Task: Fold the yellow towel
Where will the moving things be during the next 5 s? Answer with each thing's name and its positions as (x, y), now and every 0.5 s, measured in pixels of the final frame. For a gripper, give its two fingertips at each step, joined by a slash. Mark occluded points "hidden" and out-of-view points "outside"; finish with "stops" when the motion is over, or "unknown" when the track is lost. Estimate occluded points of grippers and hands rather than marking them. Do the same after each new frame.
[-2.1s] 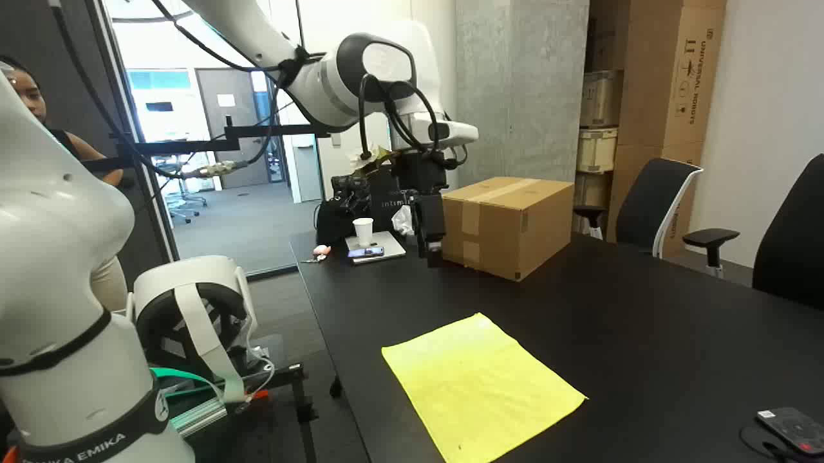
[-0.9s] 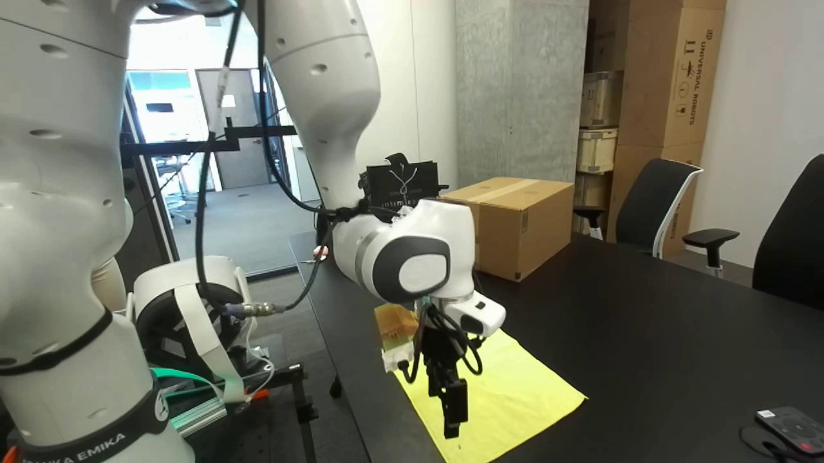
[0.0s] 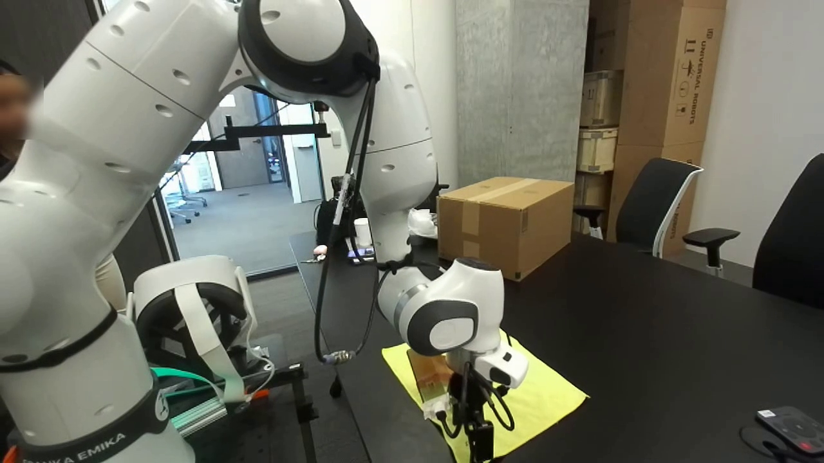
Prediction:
yellow towel: (482, 385) (483, 385) (485, 386) (489, 384) (498, 379) (503, 376) (508, 372) stops
gripper: outside/(458, 427) outside/(466, 437) (473, 447)/(472, 444) (481, 432)/(479, 429) (514, 411)/(513, 409) (543, 372)/(542, 369) (562, 382)/(559, 371) (536, 373)/(527, 354) (479, 367)/(468, 351) (462, 391)/(449, 371) (471, 399)/(452, 377)

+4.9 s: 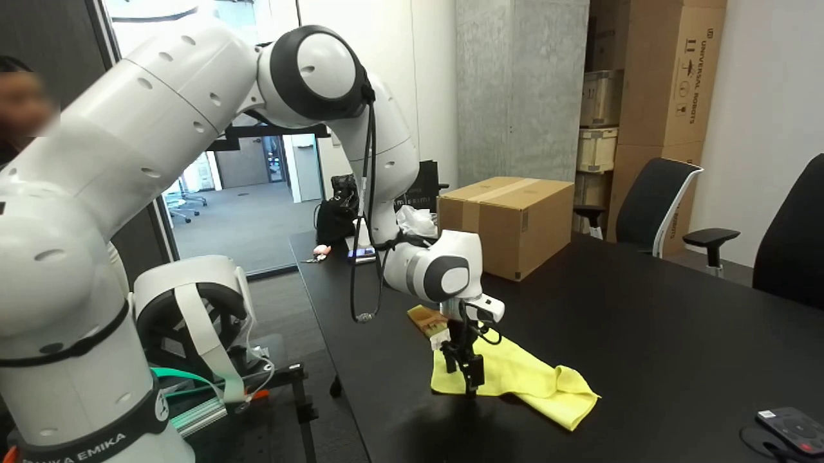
gripper: (471, 398)/(452, 377) (462, 395)/(451, 383) (445, 379)/(443, 377) (438, 378)/(436, 376) (438, 380)/(437, 378) (438, 358)/(437, 356) (452, 318)/(451, 317) (468, 299)/(467, 298) (472, 315)/(469, 312) (484, 315)/(469, 305) (474, 313)/(456, 302)

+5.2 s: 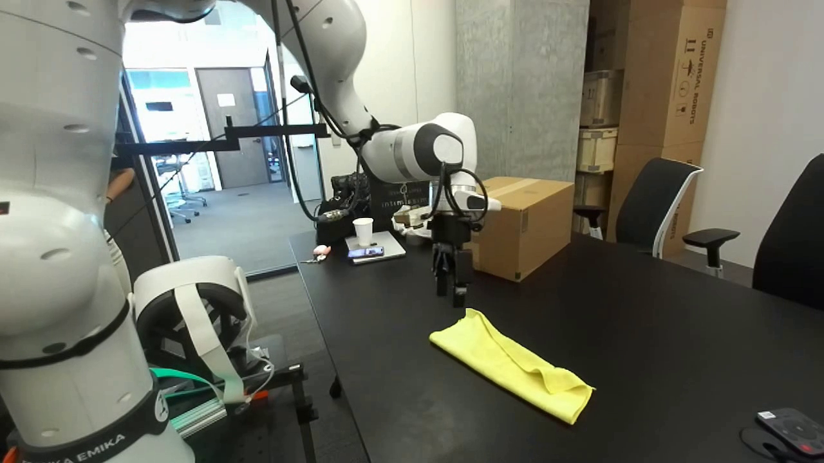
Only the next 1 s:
gripper: (460, 306)/(443, 297) (419, 280)/(405, 273) (415, 262)/(398, 254)

